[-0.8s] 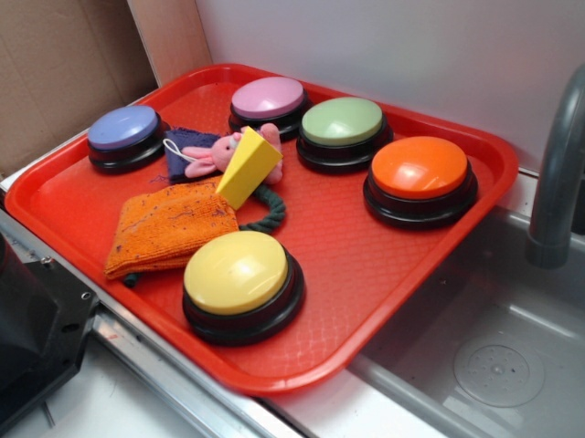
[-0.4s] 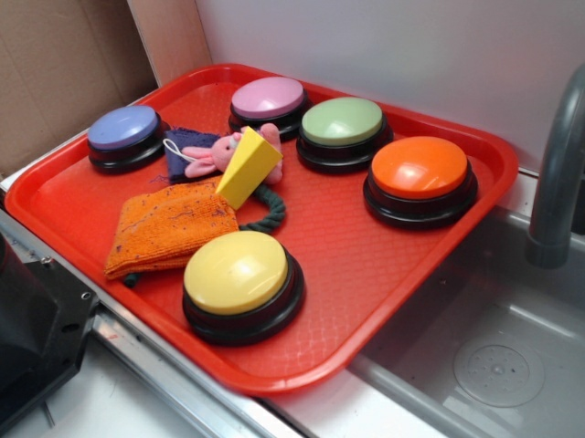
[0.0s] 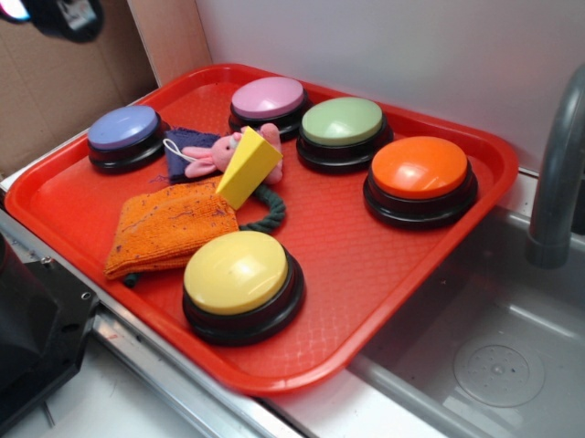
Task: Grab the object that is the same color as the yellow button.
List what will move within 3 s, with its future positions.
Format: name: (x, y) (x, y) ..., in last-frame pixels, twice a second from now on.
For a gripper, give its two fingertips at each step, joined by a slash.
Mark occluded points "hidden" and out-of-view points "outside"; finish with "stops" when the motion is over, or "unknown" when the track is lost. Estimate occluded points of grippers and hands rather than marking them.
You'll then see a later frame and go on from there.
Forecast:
yellow wedge-shaped sponge: (248, 168) (248, 168) (248, 168) (248, 168) (249, 172) (243, 156) (240, 146)
robot's right gripper: (37, 19)/(89, 31) (122, 80)/(180, 92) (183, 132)/(240, 144) (219, 171)/(273, 184) (243, 189)/(272, 196) (241, 188)/(265, 196) (216, 120)/(242, 126)

